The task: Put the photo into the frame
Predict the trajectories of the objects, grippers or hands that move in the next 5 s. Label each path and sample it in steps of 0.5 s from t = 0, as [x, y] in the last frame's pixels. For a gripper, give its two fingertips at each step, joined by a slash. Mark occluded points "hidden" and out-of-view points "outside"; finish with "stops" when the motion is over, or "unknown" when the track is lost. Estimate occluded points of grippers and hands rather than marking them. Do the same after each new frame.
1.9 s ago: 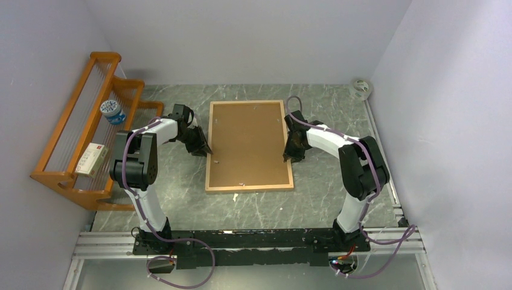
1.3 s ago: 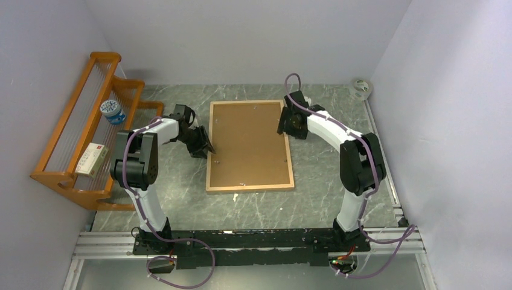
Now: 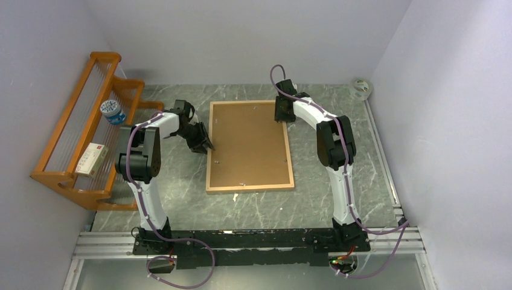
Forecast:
robot's right gripper: [279, 121]/[286, 121] [280, 119]/[285, 120] [282, 119]/[285, 119] [280, 121]/[290, 123] [283, 122]/[290, 125] [281, 120]/[292, 124] [284, 120]/[289, 122] [285, 121]/[297, 126] [251, 139]/[256, 140] [230, 160]/[232, 161] [224, 168]/[225, 168]

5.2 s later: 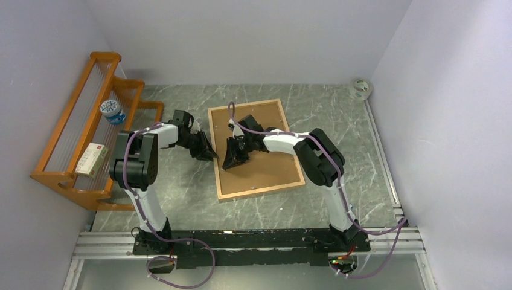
robot's left gripper: [215, 159]/[218, 158] [215, 159]/[217, 158] [215, 160]/[217, 158] [216, 160]/[218, 158] [216, 160]/[218, 158] [216, 160]/[218, 158] [215, 160]/[218, 158] [206, 149]/[216, 140] [210, 132]/[213, 129] [213, 129]/[213, 128] [214, 129]/[214, 129]
robot's right gripper: [223, 168]/[225, 168] [221, 168]/[223, 168] [216, 175]/[218, 175] [218, 175]/[223, 174] [219, 173]/[224, 172] [216, 172]/[221, 172] [220, 171]/[225, 170] [228, 143]/[234, 144] [226, 132]/[232, 133] [221, 129]/[225, 130] [217, 125]/[221, 126]

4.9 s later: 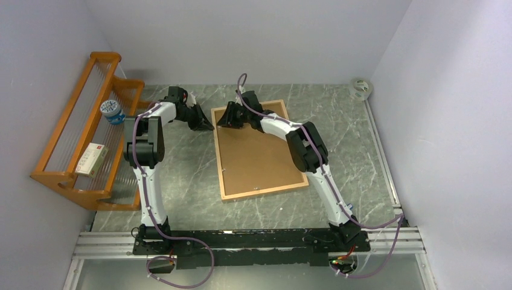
robot's left gripper: [214, 129]/[214, 129] [214, 129]/[214, 129] [214, 129]/[214, 129] [213, 130]/[214, 129] [213, 131]/[218, 127] [213, 131]/[217, 127] [213, 131]/[217, 128] [213, 131]/[217, 128] [213, 131]/[217, 128] [211, 130]/[220, 123] [207, 139]/[216, 132]
robot's right gripper: [218, 125]/[222, 126] [216, 126]/[220, 127] [213, 127]/[216, 128] [218, 127]/[222, 127] [240, 110]/[246, 112] [253, 108]/[259, 111] [251, 109]/[257, 112] [249, 106]/[254, 109] [249, 104]/[254, 107] [255, 85]/[264, 89] [261, 111]/[274, 115]

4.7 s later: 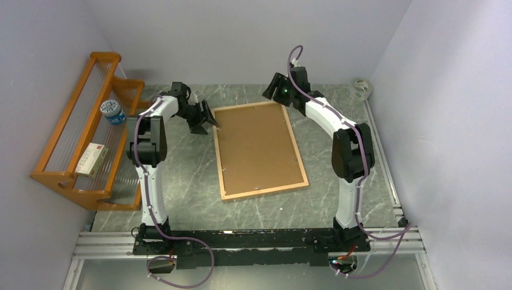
robot's left gripper: [207, 133]/[218, 126] [209, 140]/[216, 135] [214, 142]/[217, 139] stops
robot's right gripper: [263, 95]/[273, 100] [256, 107]/[271, 105] [252, 107]/[265, 99] [253, 107]/[261, 100] [254, 107]/[259, 102] [255, 106]/[263, 100] [254, 99]/[267, 94] [239, 100]/[245, 101] [220, 129]/[224, 131] [216, 124]/[220, 125] [215, 127]/[218, 127]

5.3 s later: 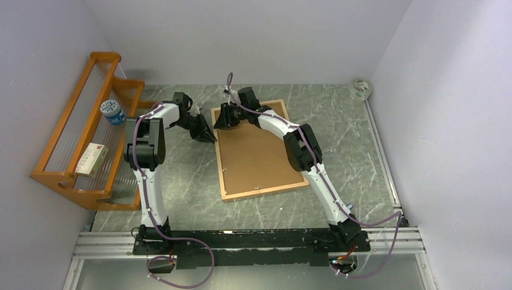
robot's left gripper: [215, 142]/[216, 141] [215, 142]/[216, 141] [215, 142]/[216, 141] [215, 142]/[216, 141] [215, 142]/[216, 141] [215, 142]/[216, 141] [213, 144]/[216, 140] [215, 151]/[219, 147] [216, 154]/[218, 152] stops
robot's right gripper: [214, 129]/[217, 128] [214, 131]/[217, 130] [218, 126]/[223, 126] [217, 132]/[222, 133] [215, 131]/[220, 131] [213, 131]/[218, 131] [219, 132]/[226, 132] [226, 164]/[233, 164] [217, 174]/[223, 174] [218, 170]/[224, 170] [218, 171]/[223, 170]

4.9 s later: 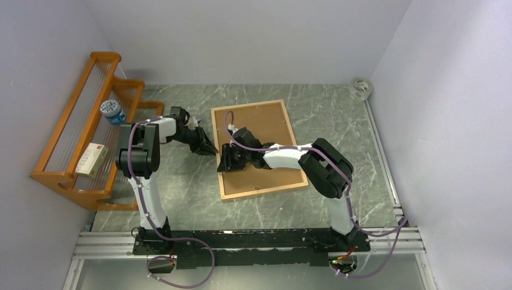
robot's left gripper: [216, 154]/[218, 152] [216, 154]/[217, 152] [216, 154]/[217, 152] [215, 153]/[216, 152] [214, 157]/[218, 153] [215, 157]/[216, 156] [215, 157]/[216, 156] [215, 157]/[216, 156] [214, 157]/[214, 156] [213, 162]/[217, 157] [214, 165]/[216, 162]
robot's right gripper: [218, 170]/[223, 170] [216, 170]/[222, 170] [216, 169]/[221, 169] [215, 168]/[221, 168] [221, 164]/[228, 161] [221, 170]/[228, 163] [220, 168]/[226, 163] [220, 168]/[222, 166] [219, 167]/[228, 162] [233, 148]/[248, 147] [258, 177]/[272, 177]

